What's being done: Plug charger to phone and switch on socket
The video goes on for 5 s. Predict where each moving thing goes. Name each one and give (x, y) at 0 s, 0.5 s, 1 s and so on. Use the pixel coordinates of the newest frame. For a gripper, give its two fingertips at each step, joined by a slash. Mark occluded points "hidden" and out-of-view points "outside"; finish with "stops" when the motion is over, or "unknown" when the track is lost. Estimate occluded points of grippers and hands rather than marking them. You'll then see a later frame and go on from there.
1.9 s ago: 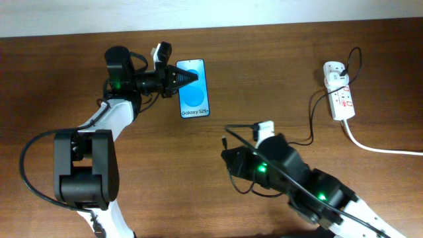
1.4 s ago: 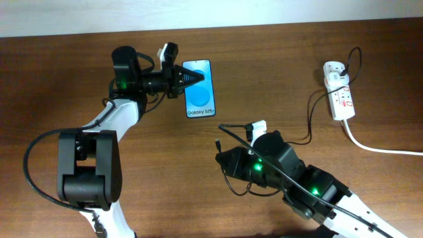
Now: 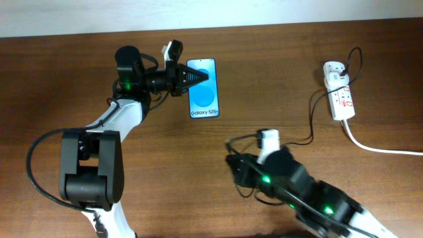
blue-screen Galaxy phone: (203, 88) (214, 80) (206, 81) (208, 81) (211, 80) (210, 79) (210, 83) (210, 83) (211, 81) (211, 83) (210, 90)
black charger cable: (299, 139) (291, 133) stops
robot's left gripper: (207, 78)/(207, 77) (217, 68)/(217, 68) (209, 70)/(209, 70) (215, 70)/(215, 70) (215, 70)/(215, 69) (214, 69)/(214, 69) (215, 71)/(215, 71) (215, 72)/(215, 72) (216, 71)/(216, 71) (217, 73)/(217, 72) (216, 80)/(216, 80)
robot's right gripper: (228, 158)/(228, 158) (210, 139)/(210, 139) (211, 137)/(211, 137) (210, 133)/(210, 133) (214, 129)/(214, 129) (213, 125)/(217, 125) (213, 123)/(216, 123) (207, 122)/(210, 122) (210, 119)/(210, 119) (206, 118)/(209, 119) (205, 132)/(223, 128)

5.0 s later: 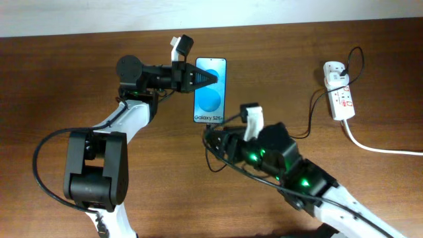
blue-screen Galaxy phone: (210, 90) (212, 83) (214, 82) (212, 79) (218, 86) (243, 84) (238, 99) (224, 120) (219, 126) (217, 127) (215, 127)
black charger cable: (288, 131) (290, 130) (290, 129) (290, 129) (291, 130) (303, 130) (301, 133) (296, 137) stops
robot's left gripper: (216, 80)/(216, 80) (218, 71)/(218, 71) (224, 75)/(224, 75) (218, 69)/(218, 69) (223, 78)/(223, 78) (241, 68)/(241, 68) (228, 99)/(228, 99) (225, 114)/(226, 113) (219, 122)/(223, 121) (213, 120)/(228, 116) (210, 119)/(230, 113)
robot's right gripper: (205, 132)/(223, 128) (212, 145)/(234, 139) (213, 130)/(219, 129) (215, 120)/(215, 120) (203, 131)/(215, 127) (276, 164)/(309, 150) (282, 161)/(315, 152) (245, 149)/(281, 149) (228, 166)/(261, 165) (229, 175)/(262, 172) (224, 175)/(257, 173)

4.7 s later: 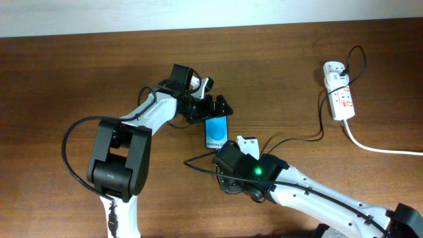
robot's left gripper: (210, 118)/(231, 113) (202, 121)/(225, 115) (182, 95)/(209, 90) (135, 69)/(170, 71) (109, 120)/(149, 120) (98, 137)/(139, 137) stops
robot's right gripper: (227, 176)/(260, 174) (222, 173)/(254, 171) (234, 168)/(235, 168) (319, 129)/(319, 129) (352, 88)/(352, 88) (352, 85)/(352, 85) (346, 87)/(346, 87) (344, 88)/(344, 89) (349, 100)/(349, 100) (345, 93)/(345, 93) (299, 114)/(345, 121)

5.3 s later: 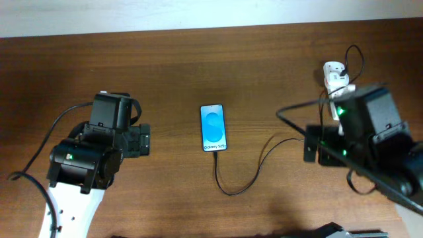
robot's left gripper: (98, 136)/(139, 136) (98, 136)/(138, 136) (98, 136)/(138, 136) (98, 136)/(138, 136) (98, 136)/(138, 136) (98, 136)/(138, 136) (98, 136)/(138, 136) (98, 136)/(138, 136) (98, 136)/(138, 136) (109, 126)/(148, 124) (131, 154)/(164, 158)
robot's right gripper: (308, 140)/(354, 142) (340, 170)/(381, 177) (311, 148)/(350, 148) (301, 144)/(337, 143) (299, 146)/(334, 145) (305, 146)/(340, 148) (306, 140)/(340, 142) stops

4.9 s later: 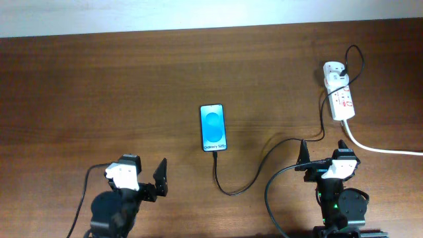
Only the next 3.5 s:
robot's left gripper: (131, 156)/(164, 159) (127, 149)/(160, 152) (126, 151)/(160, 155) (126, 150)/(160, 155) (123, 151)/(158, 154) (119, 151)/(154, 153) stops

